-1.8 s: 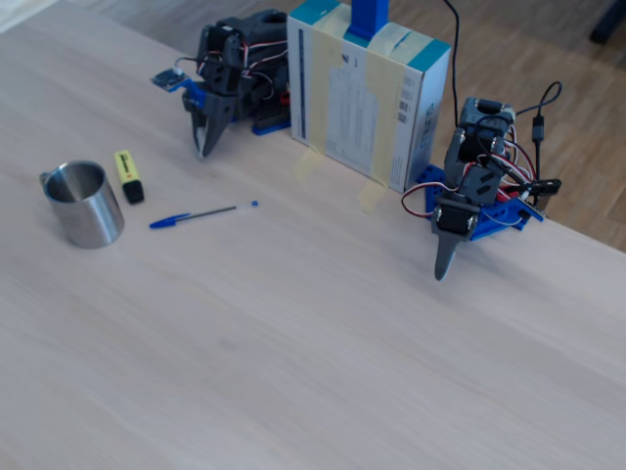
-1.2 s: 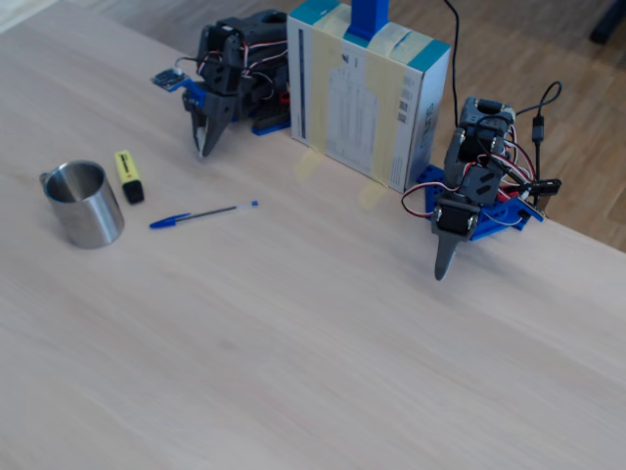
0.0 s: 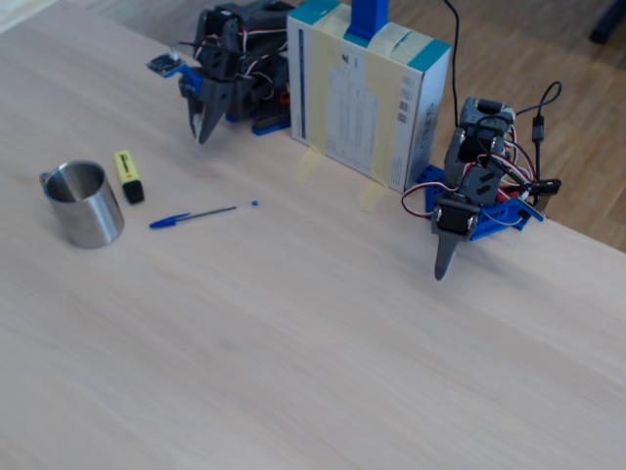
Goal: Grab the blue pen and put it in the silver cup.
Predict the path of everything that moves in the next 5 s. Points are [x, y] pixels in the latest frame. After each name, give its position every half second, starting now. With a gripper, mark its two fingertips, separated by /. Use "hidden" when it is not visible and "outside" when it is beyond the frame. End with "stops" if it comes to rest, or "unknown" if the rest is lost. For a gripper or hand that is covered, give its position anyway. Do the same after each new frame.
gripper: [190, 148]/[190, 148] [188, 138]/[187, 138] [191, 147]/[191, 144] [197, 165]/[197, 163] [199, 171]/[200, 169] [185, 187]/[188, 184] [177, 196]/[183, 190] [187, 208]/[191, 202] [193, 216]/[197, 209] [192, 225]/[196, 218] [190, 227]/[193, 220]

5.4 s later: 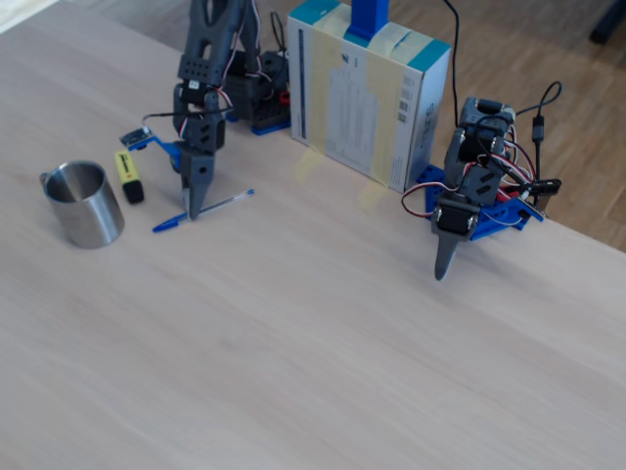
blue ballpoint pen: [203, 211] [200, 203] [197, 195] [193, 182] [185, 160] [177, 137] [148, 119] [122, 99] [100, 85] [82, 80] [67, 77]
gripper: [191, 225]/[191, 224] [192, 224]/[193, 223] [188, 214]/[188, 213] [178, 192]/[179, 192] [175, 167]/[175, 168] [162, 132]/[162, 134] [136, 105]/[135, 107] [114, 81]/[113, 82] [89, 71]/[88, 73] [63, 48]/[62, 49] [39, 31]/[38, 32]

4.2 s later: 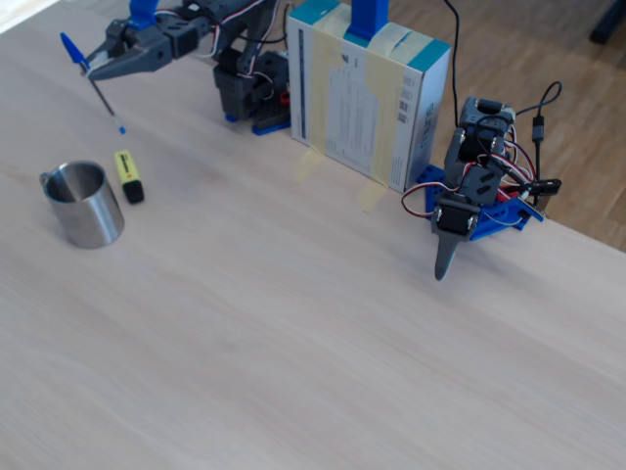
blue ballpoint pen: [92, 82] [76, 79] [60, 76] [50, 81] [47, 98] [45, 114] [45, 124] [46, 132] [47, 140] [53, 153] [58, 165]
gripper: [80, 68]/[79, 69] [51, 40]/[50, 41] [36, 33]/[36, 34] [31, 61]/[30, 62] [29, 81]/[28, 82] [28, 107]/[28, 108] [23, 109]/[23, 110] [28, 104]/[27, 105] [29, 121]/[28, 122] [34, 146]/[34, 146] [39, 153]/[38, 154]

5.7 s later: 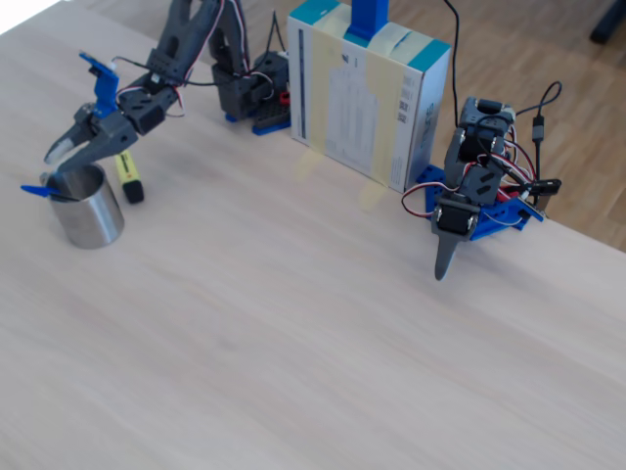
gripper: [46, 169]/[44, 171] [39, 141]/[35, 144] [40, 101]/[36, 105] [52, 82]/[47, 89] [74, 86]/[71, 93] [98, 104]/[96, 111] [116, 122]/[114, 128] [141, 143]/[141, 145] [171, 160]/[171, 158] [191, 162]/[192, 159] [195, 161]/[195, 160]

